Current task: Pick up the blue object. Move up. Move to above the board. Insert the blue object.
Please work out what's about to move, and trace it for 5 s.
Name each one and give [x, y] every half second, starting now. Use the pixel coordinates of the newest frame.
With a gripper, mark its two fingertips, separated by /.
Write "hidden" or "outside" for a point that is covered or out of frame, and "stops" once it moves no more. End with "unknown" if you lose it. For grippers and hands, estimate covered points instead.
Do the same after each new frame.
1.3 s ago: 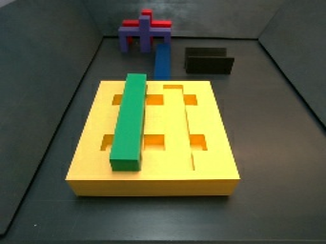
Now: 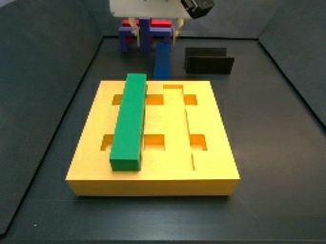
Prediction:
long blue block: [162, 66] [162, 66] [161, 66] [160, 66] [158, 66] [154, 66] [151, 66] [152, 67] [154, 66] [154, 60] [153, 43]
robot gripper: [139, 46]/[174, 46] [138, 60]/[172, 60] [137, 68]/[170, 68] [137, 67]/[170, 69] [138, 66]/[168, 68] [141, 66]/[164, 67] [143, 66]/[160, 67] [143, 67]/[161, 68] [145, 66]/[163, 67] [145, 58]/[164, 59] [145, 50]/[164, 51]

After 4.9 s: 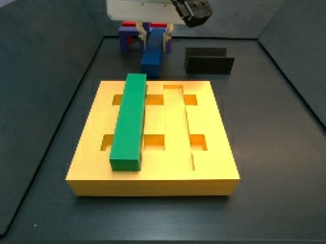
long blue block: [153, 53] [151, 1] hidden hidden hidden [186, 9] [186, 56] [181, 98] [180, 114] [179, 120] [179, 123]
robot gripper: [145, 50]/[164, 51] outside outside outside outside [168, 9]/[205, 10] [165, 51]/[199, 52] [163, 92]/[193, 93] [163, 108]/[190, 109] [162, 112]/[190, 113] [162, 114]/[190, 115]

